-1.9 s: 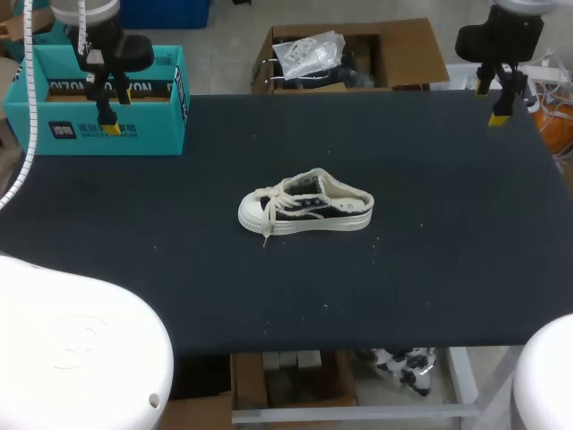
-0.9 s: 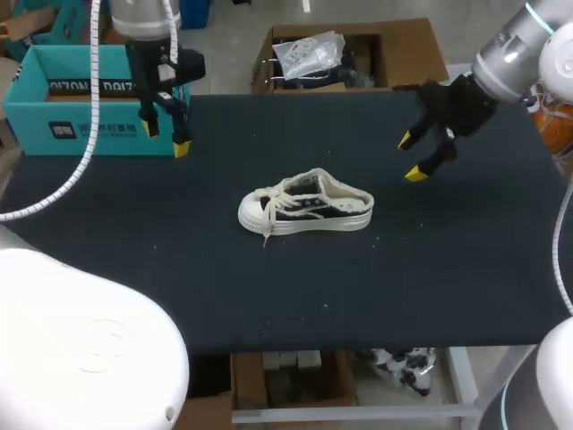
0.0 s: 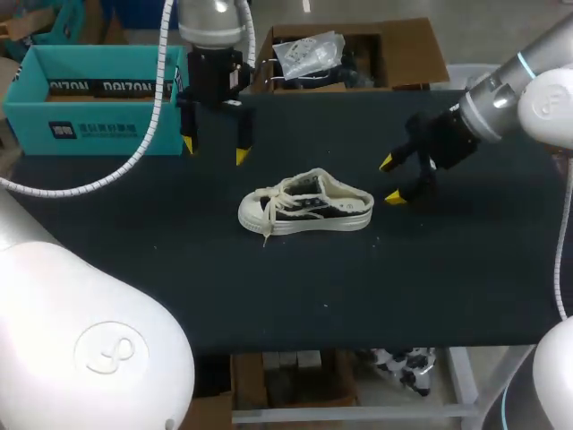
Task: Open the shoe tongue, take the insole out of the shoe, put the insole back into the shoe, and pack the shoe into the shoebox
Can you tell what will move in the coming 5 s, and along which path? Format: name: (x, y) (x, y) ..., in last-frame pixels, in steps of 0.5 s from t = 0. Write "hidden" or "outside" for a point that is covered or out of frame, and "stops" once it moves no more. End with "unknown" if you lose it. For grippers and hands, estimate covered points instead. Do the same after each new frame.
robot's left gripper: (215, 148) (240, 157) (256, 163) (273, 169) (303, 169) (308, 181) (302, 174) (265, 185) (264, 179) (282, 140) (290, 140)
robot's right gripper: (390, 180) (372, 201) (355, 211) (349, 212) stops

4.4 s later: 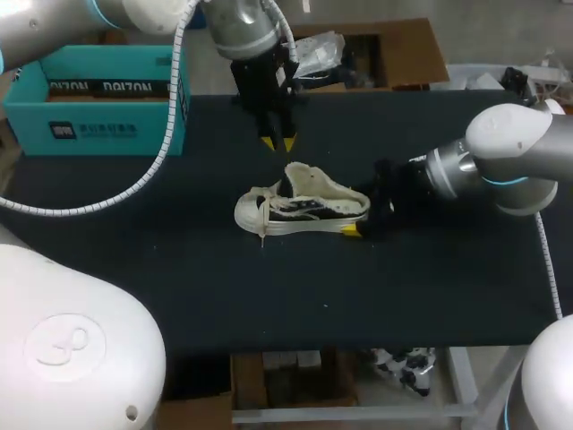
blue and white insole: (304, 210) (304, 210) (304, 210) (304, 210) (304, 210) (304, 211) (304, 211) (304, 210) (305, 207) (312, 198) (316, 203)
robot's left gripper: (280, 141) (288, 141) (315, 159) (320, 196) (312, 210) (309, 218) (309, 215) (310, 210) (310, 205) (313, 182) (320, 186)

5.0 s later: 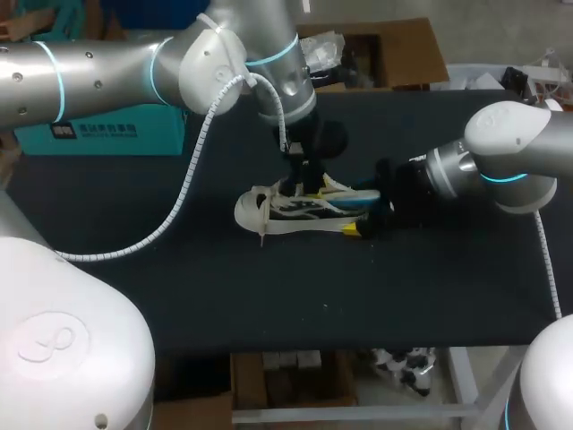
blue and white insole: (316, 203) (317, 205) (317, 205) (317, 204) (317, 202) (318, 197) (335, 185) (340, 167) (345, 149) (322, 128) (278, 119)
robot's left gripper: (320, 186) (335, 194) (348, 204) (359, 197) (354, 188) (350, 182) (356, 168) (372, 137) (367, 126) (316, 100) (266, 96)
robot's right gripper: (347, 212) (347, 212) (347, 212) (347, 212) (347, 212) (347, 212) (347, 210) (368, 208) (394, 197) (390, 165) (362, 152)

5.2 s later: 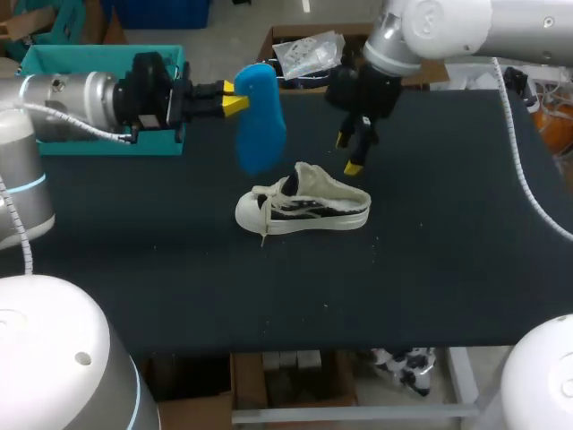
black and white canvas shoe: (304, 202) (304, 202) (303, 202) (302, 203) (298, 204) (305, 215) (315, 217) (320, 219) stops
blue and white insole: (260, 119) (201, 141) (177, 156) (184, 149) (211, 111) (232, 84) (247, 73) (251, 80) (253, 93) (263, 128) (277, 154)
robot's left gripper: (239, 95) (173, 119) (149, 134) (157, 134) (185, 89) (205, 59) (222, 50) (223, 54) (225, 58) (236, 103) (251, 122)
robot's right gripper: (348, 154) (322, 168) (317, 175) (313, 177) (313, 177) (322, 197) (334, 202) (346, 195) (353, 192) (376, 198) (393, 206)

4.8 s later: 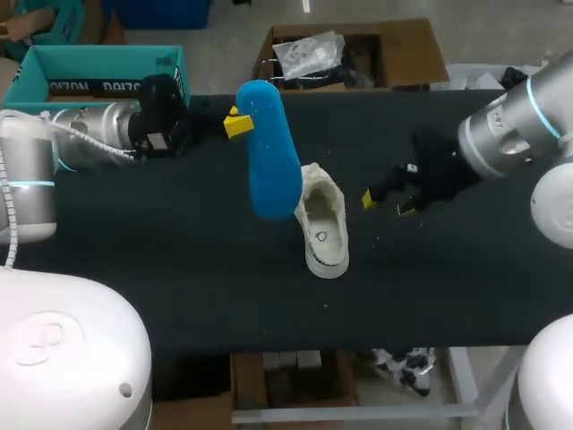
blue and white insole: (271, 150) (286, 160) (295, 166) (295, 167) (295, 167) (297, 166) (310, 165) (331, 178) (338, 182) (344, 189) (349, 197)
robot's left gripper: (244, 118) (266, 128) (269, 128) (269, 129) (269, 129) (269, 129) (289, 134) (311, 157) (318, 163) (317, 167) (305, 170)
robot's right gripper: (389, 205) (395, 204) (395, 206) (386, 199) (386, 198) (374, 191) (369, 193) (353, 202) (348, 207) (352, 209) (358, 219)

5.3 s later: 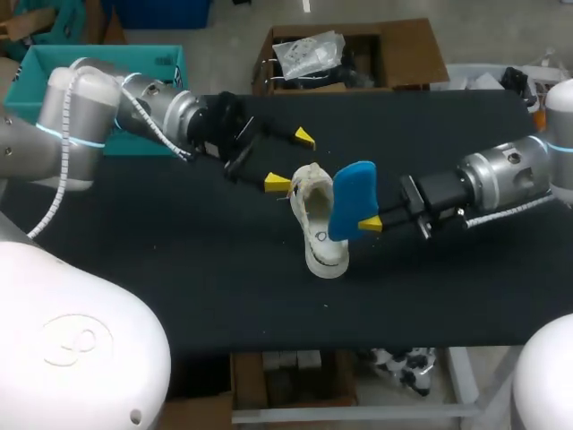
blue and white insole: (353, 202) (348, 212) (348, 222) (351, 233) (354, 243) (355, 246) (353, 242) (346, 223) stops
robot's left gripper: (296, 159) (297, 155) (293, 153) (291, 152) (292, 151) (292, 151) (292, 149) (273, 165) (281, 187) (298, 213) (295, 215)
robot's right gripper: (365, 223) (364, 231) (358, 243) (363, 257) (364, 260) (364, 260) (358, 251) (357, 240) stops

